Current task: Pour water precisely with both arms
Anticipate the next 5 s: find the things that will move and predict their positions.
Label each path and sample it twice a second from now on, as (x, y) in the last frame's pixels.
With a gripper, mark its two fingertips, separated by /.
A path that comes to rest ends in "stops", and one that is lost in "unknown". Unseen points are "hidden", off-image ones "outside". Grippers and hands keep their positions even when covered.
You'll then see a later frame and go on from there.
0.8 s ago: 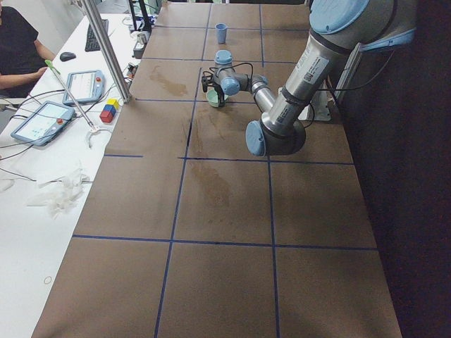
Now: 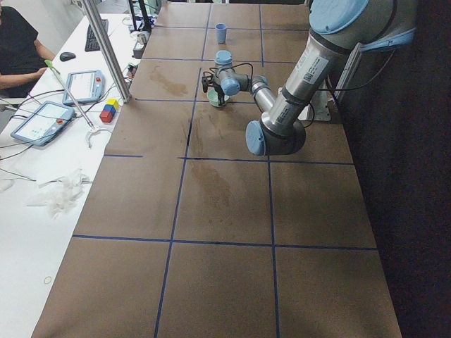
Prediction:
light green bowl: (218, 98) (218, 99) (217, 104) (214, 115) (211, 126) hidden hidden hidden hidden hidden hidden
robot's left gripper: (221, 106)/(221, 105) (221, 105)/(220, 105) (220, 110)/(220, 110) (216, 121)/(216, 121) (212, 135)/(212, 134) (210, 150)/(210, 150) (208, 167)/(208, 166) (208, 187)/(208, 187) (208, 200)/(209, 200) (209, 203)/(210, 202) (209, 208)/(213, 199)

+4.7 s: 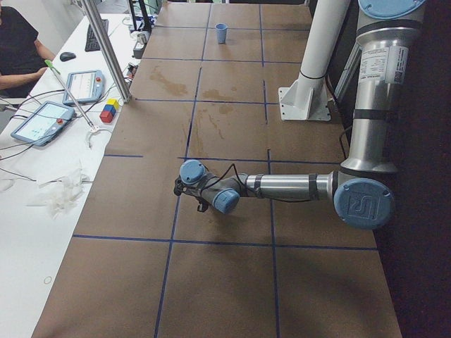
robot's left gripper: (210, 205)/(211, 201) (206, 210)/(211, 196) (182, 219)/(189, 198) (180, 233)/(187, 209) (193, 236)/(198, 210) (210, 240)/(212, 214) (218, 234)/(220, 208) (219, 236)/(221, 210) (221, 236)/(223, 211) (227, 238)/(229, 213) (228, 240)/(229, 215)
robot's right gripper: outside outside outside outside outside outside (238, 4)/outside stops

